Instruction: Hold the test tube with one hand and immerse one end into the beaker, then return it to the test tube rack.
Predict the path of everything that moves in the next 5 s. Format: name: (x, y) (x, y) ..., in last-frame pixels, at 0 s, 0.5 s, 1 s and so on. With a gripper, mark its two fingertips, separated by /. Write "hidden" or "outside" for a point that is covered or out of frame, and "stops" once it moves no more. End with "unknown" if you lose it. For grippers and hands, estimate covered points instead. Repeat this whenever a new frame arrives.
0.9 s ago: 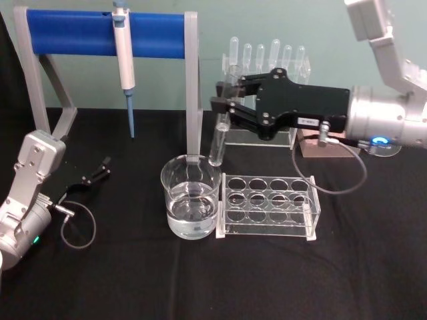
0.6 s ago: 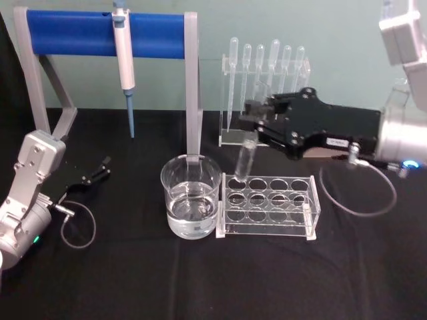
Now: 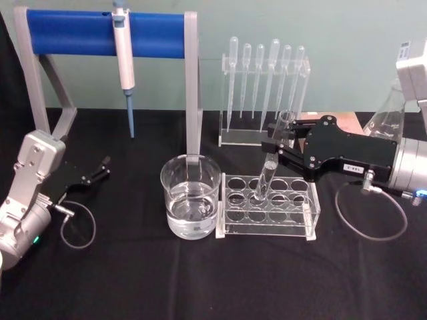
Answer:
glass test tube: (274, 155) (276, 159) (274, 167) (272, 170) (270, 174) (268, 180) (267, 184) (266, 188) (266, 188) (258, 191) (257, 191)
robot's right gripper: (266, 146)/(271, 136) (269, 150)/(274, 140) (267, 157)/(271, 147) (266, 160)/(271, 151) (261, 166)/(266, 157) (260, 171)/(265, 163) (260, 176)/(265, 167) (258, 179)/(263, 171) (258, 180)/(264, 170) (251, 187)/(267, 162) (257, 154)/(284, 119)

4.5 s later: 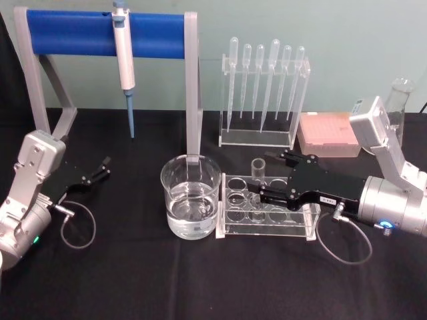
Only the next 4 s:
robot's right gripper: (251, 187)/(267, 162) (257, 154)/(284, 119) (334, 129)/(377, 114) (363, 152)/(407, 144) stops

